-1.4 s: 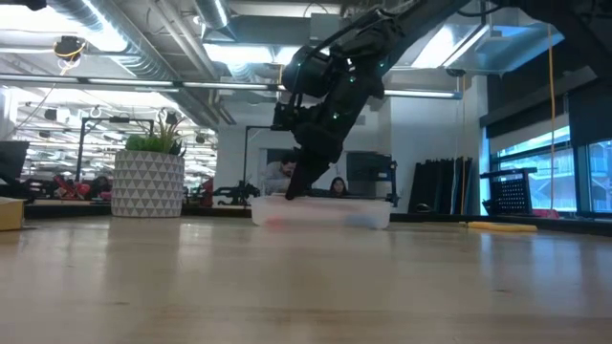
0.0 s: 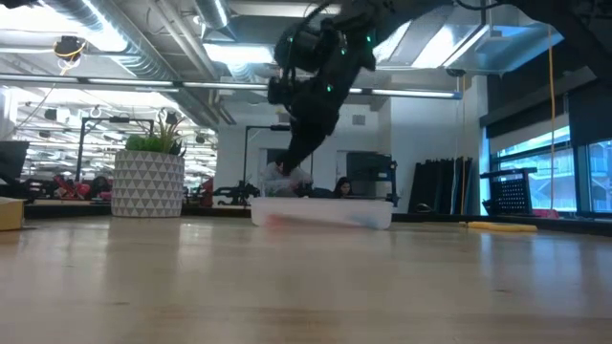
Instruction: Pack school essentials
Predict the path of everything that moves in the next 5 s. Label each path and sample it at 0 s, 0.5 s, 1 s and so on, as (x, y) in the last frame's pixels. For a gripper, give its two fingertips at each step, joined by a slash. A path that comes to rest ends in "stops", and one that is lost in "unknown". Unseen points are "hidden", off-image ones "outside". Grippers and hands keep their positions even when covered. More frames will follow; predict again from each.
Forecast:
robot's right gripper: (284, 167)/(285, 168) (258, 62)/(254, 70) outside outside outside/(82, 3) outside outside outside outside outside outside

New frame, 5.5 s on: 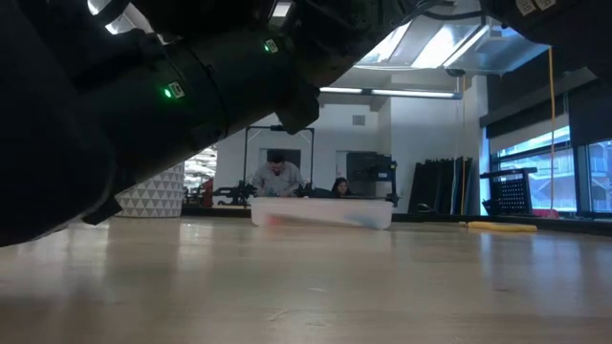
dark pencil with pink eraser cap: hidden hidden hidden hidden (94, 81) (197, 81) (284, 97) (305, 117) (325, 153) (318, 178) (313, 187)
robot's left gripper: outside outside outside outside outside outside outside (92, 6)/(92, 6) (127, 26)/(127, 26) (144, 36)/(144, 36) (147, 39)/(147, 39)
robot's right gripper: outside outside outside (27, 140)/(35, 144) (160, 59)/(163, 63) (280, 50)/(281, 51) (336, 68)/(336, 68) (352, 79)/(352, 80) (357, 122)/(356, 122) (354, 157)/(353, 157) (356, 168)/(354, 168)

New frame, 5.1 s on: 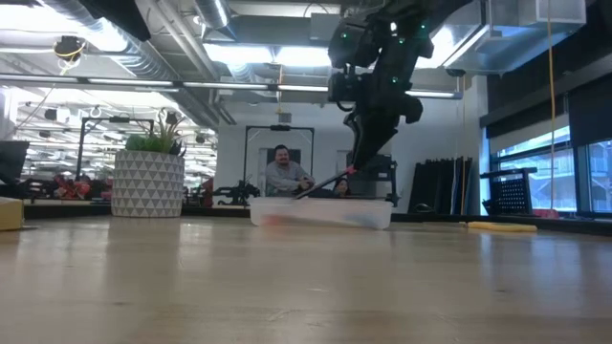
dark pencil with pink eraser cap: (312, 189) (312, 191) (320, 208) (325, 219) stops
robot's left gripper: (147, 39)/(147, 39) (147, 39)/(147, 39) (147, 39)/(147, 39) (106, 46)/(106, 46) outside outside outside outside outside outside outside
robot's right gripper: (355, 168)/(354, 168) (355, 170)/(353, 170) (358, 171)/(355, 171) (346, 123)/(344, 125) (327, 39)/(327, 39) (325, 9)/(324, 10) outside outside outside stops

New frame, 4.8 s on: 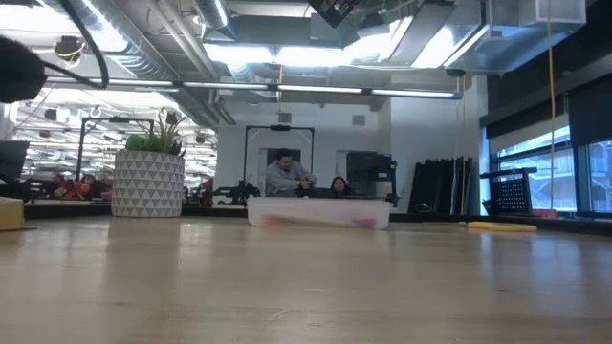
yellow and green crayon box: (6, 214) (6, 214) (6, 214) (5, 214) (4, 214) (5, 212) (24, 186) (84, 135) (159, 118) (236, 110) (277, 140)
robot's left gripper: outside outside outside outside outside outside outside/(1, 197) (64, 161)/(69, 136) (172, 124)/(174, 101) (240, 125)/(244, 114) (276, 152)/(281, 152)
robot's right gripper: outside outside outside outside outside outside outside outside outside (307, 21)/(306, 23) (334, 16)/(335, 18)

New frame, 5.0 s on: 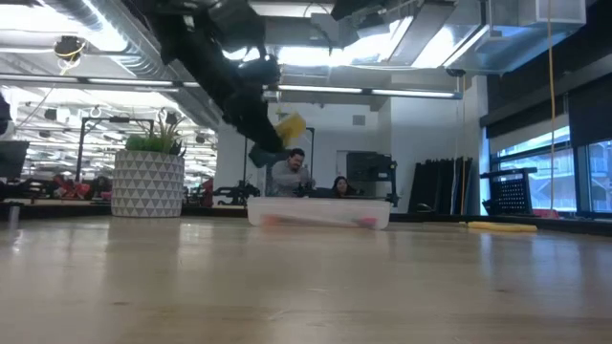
yellow and green crayon box: (277, 140) (286, 169) (286, 176) (286, 176) (288, 184) (291, 194) (295, 204) stops
robot's left gripper: (276, 152)/(281, 152) (288, 177)/(292, 180) (285, 182)/(288, 188) (284, 182)/(288, 188) (284, 182)/(288, 188) (282, 181)/(288, 189) (270, 150)/(277, 152) (237, 104)/(239, 88) (226, 85)/(224, 62) (227, 84)/(229, 60) (228, 87)/(234, 65)
robot's right gripper: (334, 16)/(335, 18) (336, 20)/(336, 21) (335, 19)/(335, 20) (334, 19)/(335, 20) (334, 19)/(335, 20) (334, 19)/(335, 20) (334, 18)/(334, 20) (333, 18)/(334, 19) (353, 31)/(354, 33) (443, 110)/(443, 110) (485, 169)/(486, 169)

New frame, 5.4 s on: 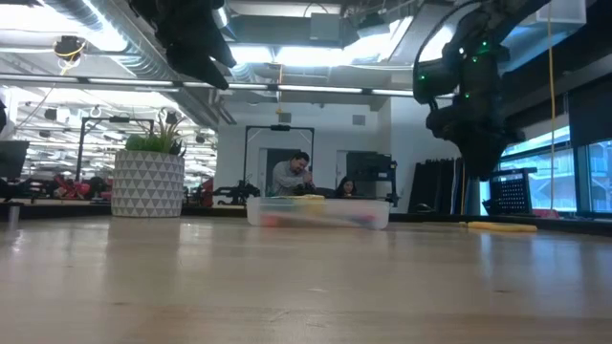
yellow-handled scissors: (482, 226) (482, 226) (482, 226) (481, 226) (481, 226) (476, 226) (471, 226) (468, 225) (475, 220) (480, 189) (398, 150)
robot's right gripper: (473, 180)/(483, 181) (476, 202)/(491, 201) (487, 217)/(502, 215) (492, 230)/(507, 228) (482, 230)/(495, 231) (485, 232)/(492, 232) (487, 232)/(489, 232) (487, 228)/(488, 228) (508, 223)/(509, 223) (512, 191)/(513, 191) (420, 141)/(420, 142)

